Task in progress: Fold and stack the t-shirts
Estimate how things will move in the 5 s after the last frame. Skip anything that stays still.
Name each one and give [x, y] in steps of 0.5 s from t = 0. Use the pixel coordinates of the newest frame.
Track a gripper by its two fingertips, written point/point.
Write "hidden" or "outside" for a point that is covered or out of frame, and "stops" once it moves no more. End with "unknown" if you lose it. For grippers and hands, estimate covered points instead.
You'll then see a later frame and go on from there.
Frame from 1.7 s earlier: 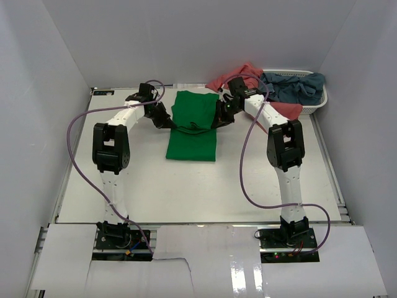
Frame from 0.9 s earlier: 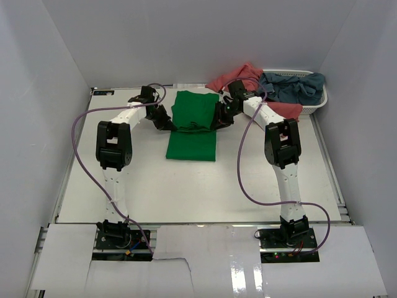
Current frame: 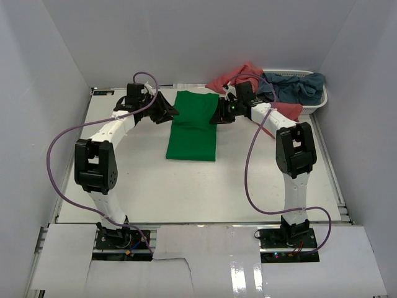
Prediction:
green t-shirt: [193, 127] [193, 127] [193, 127] [192, 130] [193, 139] [195, 149] [195, 154] stops
robot's left gripper: [173, 118]/[179, 114] [183, 141]/[183, 141] [187, 146]/[187, 146] [187, 155]/[187, 155] [190, 175]/[190, 175] [184, 184]/[184, 184] stops
robot's right gripper: [210, 122]/[212, 123] [203, 135]/[203, 135] [195, 139]/[195, 139] [196, 143]/[196, 143] [197, 161]/[197, 161] [197, 171]/[197, 171] [196, 170]/[196, 170] [197, 168]/[197, 168] [198, 186]/[198, 186] [204, 197]/[204, 197] [208, 194]/[208, 194]

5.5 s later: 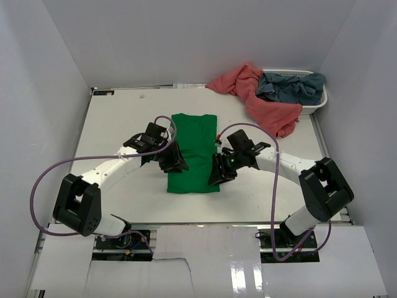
robot's left gripper: [182, 172]/[189, 169] [170, 195]/[181, 189] [169, 194]/[179, 188] [165, 194]/[174, 187] [167, 194]/[175, 187] [170, 194]/[175, 189] [168, 193]/[174, 187] [168, 192]/[171, 189] [169, 190]/[169, 190] [170, 190]/[170, 190] [169, 194]/[169, 194]
robot's right gripper: [208, 183]/[214, 183] [217, 193]/[225, 193] [213, 190]/[220, 191] [216, 188]/[219, 189] [216, 187]/[216, 187] [216, 187]/[216, 187] [216, 187]/[216, 187] [216, 187]/[216, 187] [217, 186]/[217, 186] [216, 191]/[216, 191] [215, 192]/[215, 192]

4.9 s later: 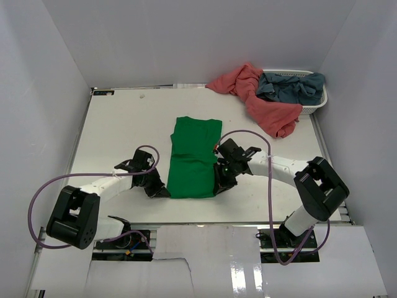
green t-shirt: [194, 158] [196, 159] [195, 153] [196, 146] [197, 140] [198, 134] [199, 125] [200, 125] [200, 140] [200, 155] [200, 156]
robot's left gripper: [170, 195]/[170, 195] [170, 190]/[170, 190] [174, 172]/[174, 172] [174, 148]/[174, 148] [176, 131]/[176, 131] [181, 122]/[181, 122] [180, 111]/[180, 111] [179, 119]/[179, 119] [173, 150]/[173, 150] [170, 176]/[170, 176] [171, 171]/[171, 171]
robot's right gripper: [215, 193]/[215, 193] [216, 192]/[216, 192] [213, 180]/[213, 180] [217, 167]/[217, 167] [217, 150]/[217, 150] [220, 141]/[220, 141] [220, 129]/[220, 129] [220, 133]/[220, 133] [221, 162]/[221, 162] [222, 185]/[222, 185] [222, 181]/[222, 181]

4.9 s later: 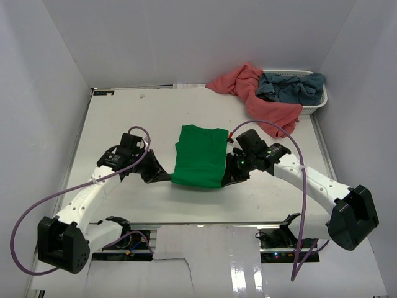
green t-shirt: [200, 157] [200, 150] [200, 145] [204, 137] [206, 132] [207, 130] [205, 129] [204, 129] [202, 128] [201, 127] [202, 132]
robot's left gripper: [170, 177]/[170, 177] [176, 152]/[176, 152] [180, 129]/[180, 129] [186, 119]/[186, 119] [190, 115]/[190, 115] [189, 116]/[189, 116] [186, 118]/[186, 118] [183, 115]/[183, 115] [176, 114]/[182, 107] [179, 111]/[185, 106] [201, 134]/[201, 134]
robot's right gripper: [222, 184]/[222, 184] [221, 166]/[221, 166] [223, 143]/[223, 143] [226, 128]/[226, 128] [227, 120]/[227, 120] [224, 118]/[224, 118] [219, 112]/[222, 113] [217, 115]/[220, 116] [217, 111]/[220, 113] [216, 117]/[217, 118] [216, 127]/[216, 127]

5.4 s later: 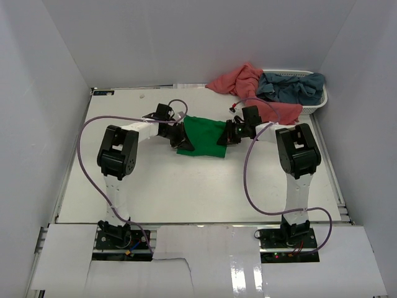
green t-shirt: [203, 137] [205, 157] [208, 161] stops
robot's left gripper: [194, 149]/[194, 149] [191, 175]/[191, 175] [193, 172]/[193, 172] [191, 164]/[191, 164] [190, 165]/[190, 165] [191, 173]/[191, 173] [191, 172]/[191, 172] [190, 168]/[190, 168] [197, 148]/[197, 148] [209, 174]/[209, 174] [213, 171]/[213, 171]
robot's right gripper: [217, 143]/[217, 143] [220, 166]/[220, 166] [223, 169]/[223, 169] [222, 167]/[222, 167] [220, 165]/[220, 165] [218, 161]/[218, 161] [221, 161]/[221, 161] [222, 163]/[223, 163] [218, 151]/[218, 151] [206, 148]/[206, 148] [206, 154]/[206, 154]

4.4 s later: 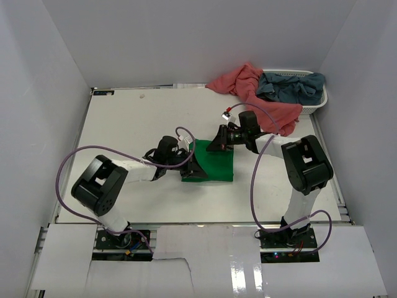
green t-shirt: [207, 161] [207, 161] [207, 161] [208, 161] [207, 154] [206, 147] [206, 145] [206, 145] [208, 148] [210, 151] [210, 151]
robot's left gripper: [208, 176]/[208, 176] [213, 170]/[213, 170] [213, 175]/[213, 175] [214, 176]/[214, 176] [216, 176]/[216, 176] [217, 181]/[217, 181] [212, 177]/[212, 177] [193, 141]/[193, 141] [195, 158]/[195, 158] [193, 160]/[193, 160] [194, 141]/[194, 141]
robot's right gripper: [206, 149]/[206, 149] [206, 154]/[206, 154] [207, 158]/[207, 158] [208, 160]/[208, 160] [208, 147]/[208, 147] [206, 124]/[206, 124] [211, 121]/[211, 121] [214, 141]/[214, 141] [217, 156]/[217, 156] [225, 159]/[225, 159] [224, 138]/[224, 138]

